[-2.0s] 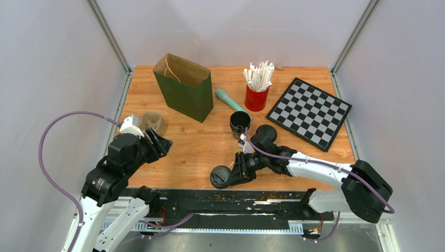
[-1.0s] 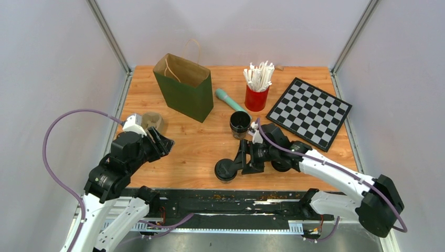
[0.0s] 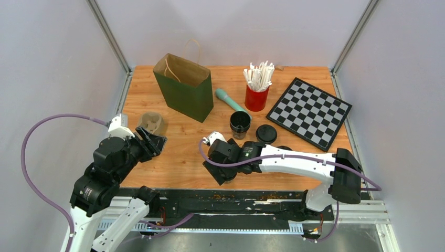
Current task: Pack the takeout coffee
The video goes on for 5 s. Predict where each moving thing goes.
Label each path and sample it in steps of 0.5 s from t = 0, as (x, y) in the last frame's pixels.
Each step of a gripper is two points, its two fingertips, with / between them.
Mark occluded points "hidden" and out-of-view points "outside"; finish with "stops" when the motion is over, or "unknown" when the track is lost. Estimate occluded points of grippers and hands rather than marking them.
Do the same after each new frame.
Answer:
black lidded coffee cup: (225, 171) (225, 171) hidden hidden (230, 158) (230, 158) (230, 158) (231, 158) (237, 155) (250, 151) (253, 150)
robot's right gripper: (218, 177)/(235, 161) (218, 176)/(234, 161) (219, 176)/(234, 162) (232, 170)/(248, 158) (246, 161)/(262, 151) (229, 159)/(246, 146) (222, 161)/(238, 148) (222, 162)/(237, 149) (229, 157)/(243, 146) (245, 151)/(261, 142) (244, 152)/(263, 141)

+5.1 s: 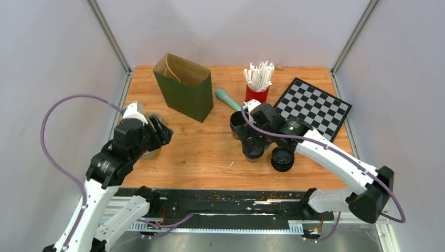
green paper bag: (184, 88) (184, 88) (184, 88) (185, 88) (190, 92) (195, 115) (204, 128) (213, 133) (213, 136) (203, 137) (203, 137)
robot's left gripper: (160, 135)/(172, 130) (176, 90)/(187, 83) (178, 80)/(186, 71) (179, 88)/(185, 81) (183, 87)/(183, 87) (182, 115)/(182, 115) (201, 128)/(201, 128) (203, 131)/(203, 131) (202, 134)/(203, 134) (164, 112)/(186, 110) (132, 114)/(154, 108)
robot's right gripper: (244, 147)/(263, 136) (249, 138)/(269, 127) (253, 141)/(272, 127) (253, 140)/(271, 125) (251, 138)/(269, 123) (250, 127)/(271, 113) (247, 118)/(270, 106) (244, 117)/(267, 105) (245, 117)/(268, 106) (246, 119)/(268, 108) (248, 122)/(270, 111)

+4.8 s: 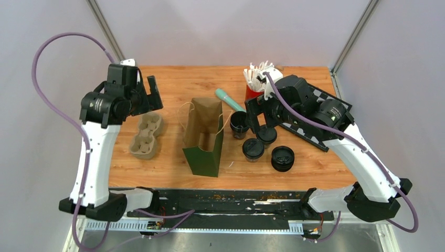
robot's left gripper: (135, 110)/(159, 104) (135, 120)/(153, 119) (136, 127)/(149, 129) (141, 130)/(152, 132) (141, 129)/(151, 130) (143, 132)/(150, 133) (140, 126)/(147, 127) (137, 106)/(146, 106) (136, 128)/(148, 128) (138, 132)/(149, 131) (140, 134)/(149, 134)
robot's right gripper: (247, 122)/(269, 110) (254, 126)/(276, 113) (256, 133)/(276, 119) stops

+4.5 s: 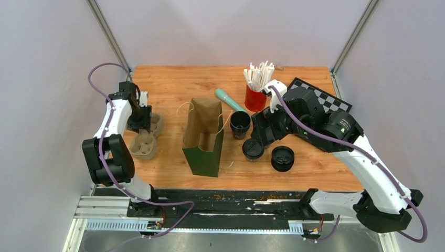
brown pulp cup carrier: (147, 136) (147, 136) (147, 136) (142, 129) (145, 97) (166, 71) (197, 74) (203, 88) (203, 100) (204, 107) (205, 111)
robot's left gripper: (139, 132)/(149, 132) (140, 134)/(149, 134) (143, 134)/(149, 134) (138, 128)/(144, 128) (135, 94)/(141, 92) (165, 72)/(170, 70) (199, 76)/(204, 74) (202, 92)/(207, 90) (199, 102)/(204, 101) (202, 108)/(207, 106) (203, 112)/(208, 111)
robot's right gripper: (252, 135)/(273, 121) (253, 134)/(274, 120) (254, 134)/(275, 120) (255, 134)/(276, 120) (258, 134)/(279, 121) (259, 134)/(281, 121) (260, 136)/(281, 123) (242, 124)/(262, 119) (235, 104)/(250, 110) (229, 108)/(241, 115) (228, 112)/(233, 114)

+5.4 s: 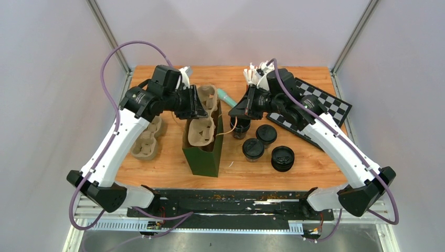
brown pulp cup carrier: (204, 116) (204, 120) (202, 125) (203, 128) (203, 130) (203, 132) (203, 132) (204, 137) stops
robot's left gripper: (201, 116)/(206, 115) (201, 121)/(207, 120) (198, 124)/(204, 124) (200, 127)/(206, 127) (200, 133)/(206, 132) (197, 130)/(209, 130) (199, 126)/(209, 126) (198, 137)/(207, 137) (202, 121)/(212, 121) (204, 102)/(217, 103) (197, 84)/(208, 88)
robot's right gripper: (230, 113)/(230, 113) (230, 114)/(231, 114) (231, 114)/(232, 114) (231, 114)/(232, 114) (231, 115)/(232, 115) (231, 115)/(232, 115) (231, 116)/(232, 116) (231, 118)/(232, 118) (231, 118)/(232, 118) (230, 120)/(235, 121) (241, 112)/(263, 114)

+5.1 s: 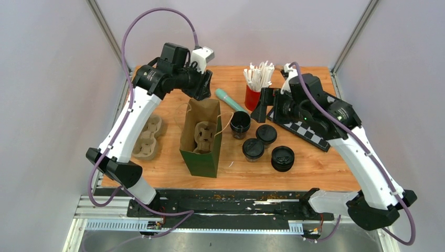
green paper bag: (202, 138) (201, 138) (204, 137) (209, 134) (213, 139) (208, 142) (204, 145) stops
brown pulp cup carrier: (204, 137) (204, 138) (205, 139) (206, 139) (210, 142) (207, 145) (204, 147) stops
robot's left gripper: (201, 89)/(210, 95) (200, 98)/(205, 109) (204, 104)/(207, 110) (201, 103)/(201, 103) (196, 117)/(196, 117) (187, 121)/(188, 121) (175, 124)/(189, 126) (163, 114)/(185, 118) (158, 115)/(181, 117) (163, 117)/(184, 119) (163, 118)/(184, 120)
robot's right gripper: (252, 115)/(274, 115) (253, 126)/(274, 123) (255, 126)/(276, 122) (255, 131)/(276, 127) (260, 138)/(282, 134) (259, 134)/(277, 131) (254, 135)/(272, 131) (250, 142)/(266, 132) (246, 147)/(259, 132) (247, 152)/(258, 137) (248, 154)/(258, 139)

